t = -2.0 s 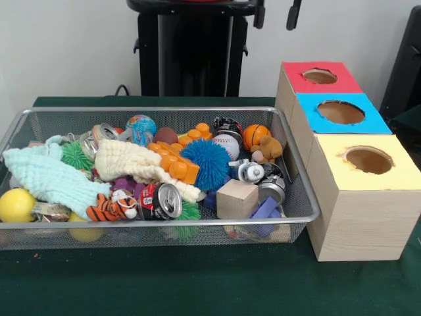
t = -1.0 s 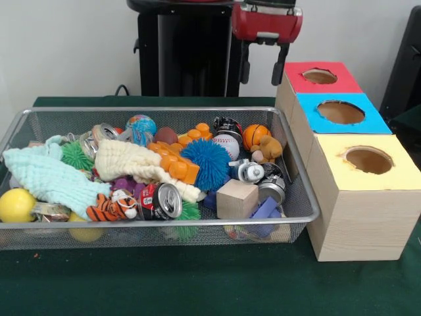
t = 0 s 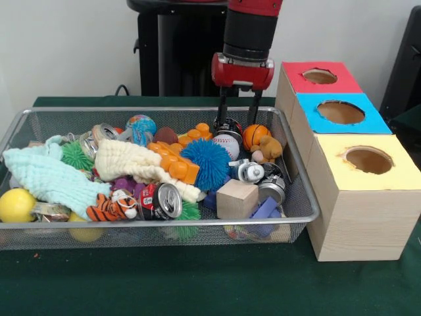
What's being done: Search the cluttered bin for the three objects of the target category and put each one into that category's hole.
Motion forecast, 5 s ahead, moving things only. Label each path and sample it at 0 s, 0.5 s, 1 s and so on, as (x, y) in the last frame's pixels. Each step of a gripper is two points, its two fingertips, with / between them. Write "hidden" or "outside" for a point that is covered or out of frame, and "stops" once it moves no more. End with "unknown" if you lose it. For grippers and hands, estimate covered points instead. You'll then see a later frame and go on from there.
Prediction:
brown plush monkey: (267, 150) (267, 150) (267, 150) (267, 150) (267, 150) (267, 150) (265, 151) (262, 150) (262, 132) (270, 104) (286, 78)
small orange basketball: (257, 138) (257, 138) (257, 138) (257, 138) (257, 138) (257, 138) (257, 139) (255, 137) (255, 129) (255, 128) (257, 140)
gripper: (245, 125)/(224, 124) (247, 134)/(226, 133) (252, 132)/(232, 131) (262, 135)/(240, 135) (269, 144)/(247, 144) (278, 149)/(257, 151) (277, 155)/(257, 156) (271, 152)/(271, 152) (272, 136)/(272, 136) (275, 96)/(275, 96) (292, 78)/(292, 78)

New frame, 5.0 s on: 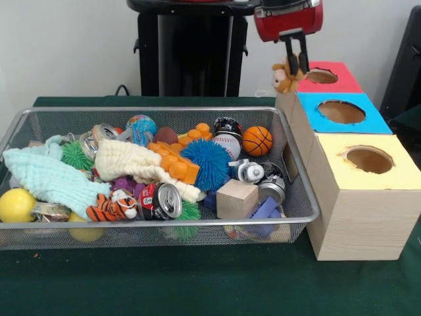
brown plush monkey: (288, 75) (321, 62) (328, 55) (335, 55) (332, 52) (329, 51) (320, 59) (320, 71) stops
gripper: (302, 74)/(302, 74) (334, 59)/(334, 59) (339, 54)/(339, 54) (346, 56)/(345, 56) (350, 55)/(330, 61) (341, 53)/(320, 58) (321, 61)/(320, 61) (317, 61)/(317, 61) (312, 62)/(312, 62) (306, 62)/(306, 62) (298, 65)/(298, 65)

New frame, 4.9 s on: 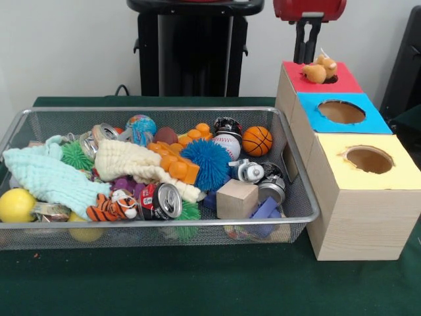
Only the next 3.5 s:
gripper: (301, 65)/(301, 65) (296, 65)/(296, 65) (260, 66)/(260, 66) (211, 78)/(211, 78) (181, 93)/(181, 93) (166, 107)/(166, 107) (154, 115)/(154, 115) (135, 132)/(135, 132)

